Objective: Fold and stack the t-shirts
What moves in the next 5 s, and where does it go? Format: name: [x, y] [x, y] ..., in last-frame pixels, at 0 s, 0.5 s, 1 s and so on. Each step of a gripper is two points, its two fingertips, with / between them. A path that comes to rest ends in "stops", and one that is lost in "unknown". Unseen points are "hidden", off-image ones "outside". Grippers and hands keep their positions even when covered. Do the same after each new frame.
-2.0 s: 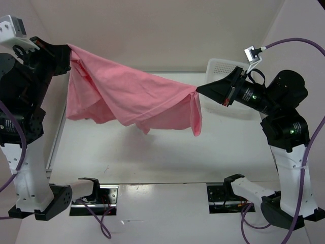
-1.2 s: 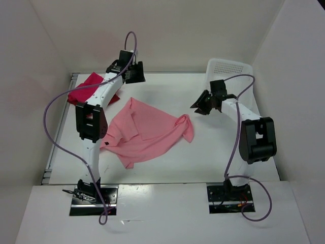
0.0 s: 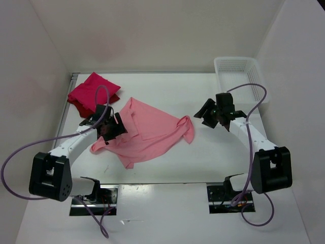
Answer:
pink t-shirt: [144, 133] [146, 132] [149, 132] [137, 122] [139, 122] [160, 136] [160, 136] [160, 136] [154, 129] [151, 126] [151, 126]
robot's left gripper: [116, 137]/[127, 132] [124, 123]/[124, 123] [128, 98]/[128, 98] [88, 59]/[88, 59] [99, 53]/[99, 53] [128, 94]/[129, 93] [122, 119]/[123, 119] [130, 140]/[135, 137] [116, 107]/[127, 102] [97, 126]/[101, 123] [99, 135]/[104, 130]
robot's right gripper: [195, 116]/[202, 121] [192, 126]/[199, 132] [189, 137]/[189, 138] [199, 122]/[199, 122] [204, 115]/[204, 115] [204, 132]/[204, 132] [202, 122]/[202, 122] [192, 129]/[197, 131] [193, 126]/[198, 129] [195, 125]/[196, 125] [195, 125]/[196, 126]

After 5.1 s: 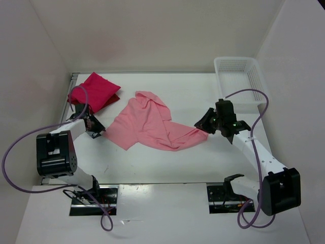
pink t-shirt: [151, 126] [152, 126] [153, 126] [155, 126] [155, 126] [155, 126] [157, 120] [159, 105] [149, 107] [151, 80] [159, 81]
robot's left gripper: [101, 134]/[105, 130] [105, 132]/[105, 132] [110, 122]/[110, 122] [118, 128]/[118, 128] [119, 127]/[119, 127] [120, 128]/[120, 128] [118, 116]/[118, 116] [80, 48]/[80, 48] [94, 73]/[94, 73] [69, 16]/[69, 16] [96, 87]/[96, 87]
robot's right gripper: [195, 125]/[196, 126] [196, 123]/[200, 126] [202, 129]/[208, 133] [202, 128]/[207, 131] [200, 129]/[206, 131] [199, 132]/[201, 132] [204, 108]/[204, 108] [254, 61]/[254, 61] [201, 63]/[201, 63] [231, 10]/[231, 10] [209, 94]/[209, 94]

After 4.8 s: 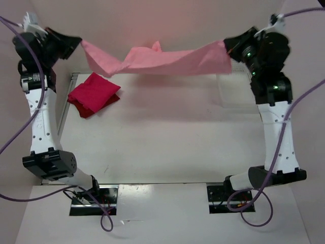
pink t-shirt: [160, 62] [159, 99] [162, 112] [163, 114] [165, 116] [166, 115] [166, 115] [166, 115] [166, 115] [163, 117] [161, 120]
robot's left gripper: [81, 38]/[81, 38] [105, 119]/[105, 119] [104, 133]/[104, 133] [106, 107]/[106, 107] [122, 100]/[122, 100] [128, 92]/[128, 92] [128, 94]/[132, 92] [111, 105]/[115, 102] [110, 123]/[113, 120] [110, 128]/[110, 128] [111, 156]/[120, 145]
robot's right gripper: [224, 39]/[224, 39] [208, 126]/[208, 126] [213, 141]/[213, 141] [213, 138]/[213, 138] [211, 138]/[211, 138] [218, 137]/[218, 137] [220, 132]/[221, 134] [203, 128]/[203, 128] [196, 135]/[197, 136] [196, 138]/[199, 140] [196, 133]/[199, 136]

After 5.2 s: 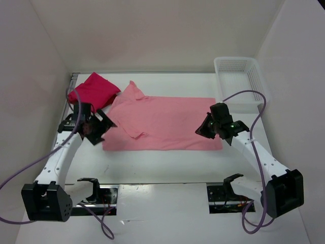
folded crimson t-shirt: [94, 91] [93, 88] [91, 85] stops
folded dark red t-shirt: [93, 99] [91, 96] [90, 93] stops
robot's left gripper: [105, 139]/[116, 127] [106, 112]/[106, 112] [101, 103]/[101, 103] [106, 104]/[106, 104] [130, 139]/[135, 132] [133, 138]/[137, 133] [138, 130]/[138, 130] [142, 124]/[148, 118] [130, 124]/[132, 122] [116, 145]/[118, 143] [115, 151]/[116, 150]
robot's right gripper: [196, 132]/[196, 132] [191, 135]/[191, 135] [191, 134]/[191, 134] [190, 134]/[190, 134] [189, 134]/[189, 134] [189, 133]/[189, 133] [189, 133]/[189, 133] [189, 134]/[189, 134] [189, 137]/[189, 137] [181, 146]/[181, 146] [176, 154]/[176, 154]

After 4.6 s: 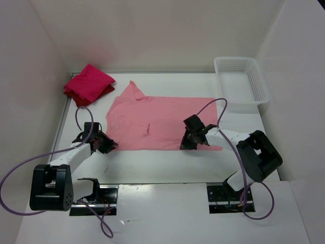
pink t-shirt: [161, 121] [160, 123] [160, 124] [161, 126] [162, 129] stops
robot's left gripper: [115, 147]/[117, 144] [112, 148]/[113, 146] [127, 141]/[127, 141] [118, 147]/[118, 146] [114, 125]/[114, 125] [128, 89]/[131, 87] [134, 84]/[139, 79] [130, 86]/[135, 82] [135, 88]/[139, 86] [136, 88]/[136, 88] [135, 92]/[135, 92]
robot's right gripper: [181, 147]/[181, 147] [179, 157]/[179, 157] [169, 146]/[169, 146] [172, 152]/[172, 152] [173, 150]/[174, 150] [172, 138]/[172, 138] [179, 134]/[179, 134] [181, 132]/[181, 132] [181, 133]/[181, 133] [183, 132]/[183, 132] [204, 116]/[207, 118]

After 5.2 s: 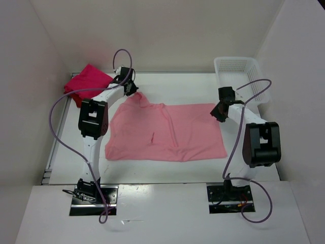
pink t-shirt: [163, 131] [163, 131] [163, 131] [163, 131] [163, 131] [163, 131] [164, 134] [165, 139] stops
robot's left gripper: [134, 91]/[134, 91] [138, 90]/[138, 90] [138, 90]/[138, 90] [138, 90]/[138, 90] [138, 91]/[138, 91] [133, 91]/[133, 91] [124, 104]/[124, 104] [117, 118]/[117, 118] [118, 126]/[118, 126] [116, 133]/[116, 133] [113, 136]/[117, 135]
robot's right gripper: [213, 116]/[217, 118] [213, 102]/[217, 106] [210, 97]/[214, 100] [210, 102]/[214, 105] [211, 103]/[211, 103] [214, 107]/[214, 107] [215, 116]/[215, 116] [220, 116]/[220, 116] [223, 120]/[223, 120] [223, 124]/[223, 124] [209, 119]/[209, 119]

